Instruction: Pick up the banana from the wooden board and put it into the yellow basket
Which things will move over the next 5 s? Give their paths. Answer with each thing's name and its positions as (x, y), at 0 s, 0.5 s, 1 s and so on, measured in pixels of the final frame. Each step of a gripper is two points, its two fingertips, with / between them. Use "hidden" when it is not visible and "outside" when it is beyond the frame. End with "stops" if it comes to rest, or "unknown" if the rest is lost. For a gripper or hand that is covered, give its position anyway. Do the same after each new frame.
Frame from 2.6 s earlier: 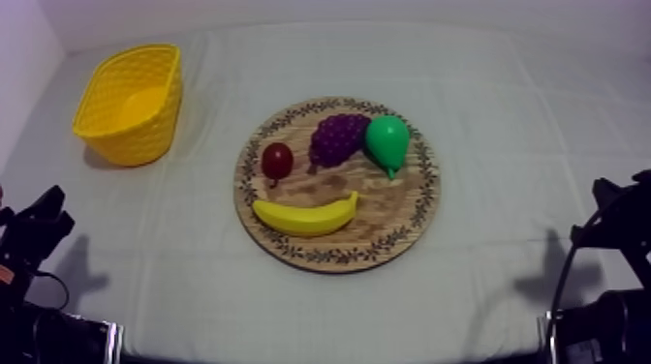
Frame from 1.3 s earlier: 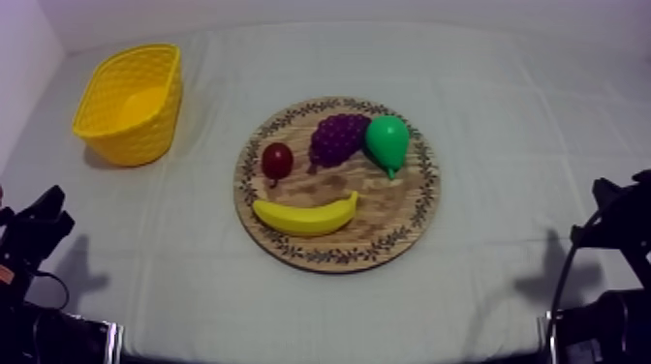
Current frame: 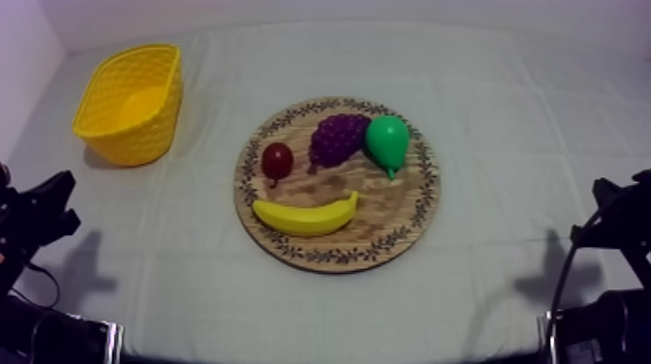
robot's left gripper: (70, 180)/(74, 180) (63, 99)/(68, 101) (129, 32)/(134, 38) (216, 93)/(220, 103) (238, 153)/(240, 164) (236, 189)/(239, 202) (232, 165)/(252, 225) (246, 185)/(265, 250) (288, 198)/(305, 259) (302, 194)/(323, 248) (296, 194)/(317, 240)

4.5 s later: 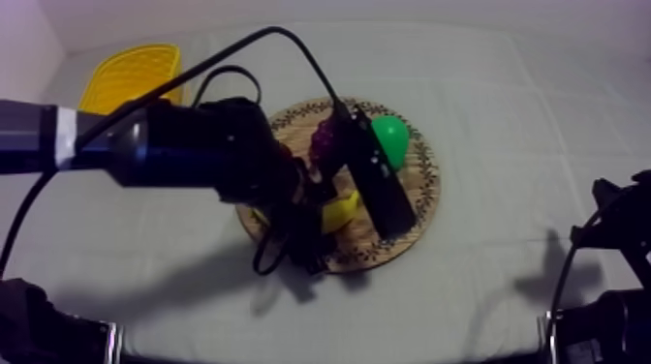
yellow banana: (306, 218) (306, 218) (304, 218) (294, 188) (243, 99) (180, 62) (126, 78) (126, 99) (124, 115) hidden hidden
robot's left gripper: (302, 194)/(323, 248) (296, 194)/(317, 240) (309, 205)/(322, 230) (305, 193)/(319, 218) (260, 88)/(277, 110) (169, 45)/(189, 58) (134, 68)/(153, 76) (136, 89)/(155, 95) (140, 98)/(159, 102) (139, 91)/(164, 98) (131, 85)/(137, 86)

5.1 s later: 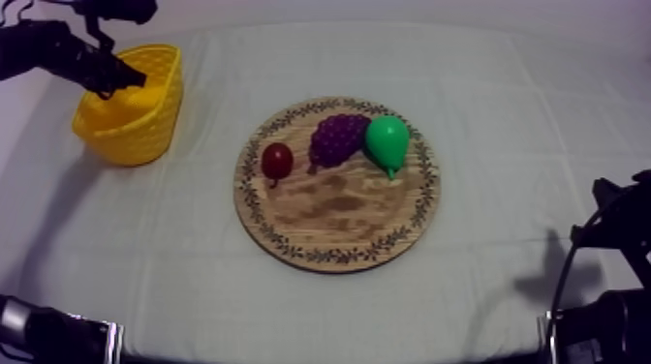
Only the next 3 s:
robot's left gripper: (128, 86)/(131, 86) (95, 112)/(95, 112) (68, 164)/(68, 164) (63, 191)/(63, 191) (71, 198)/(71, 198) stops

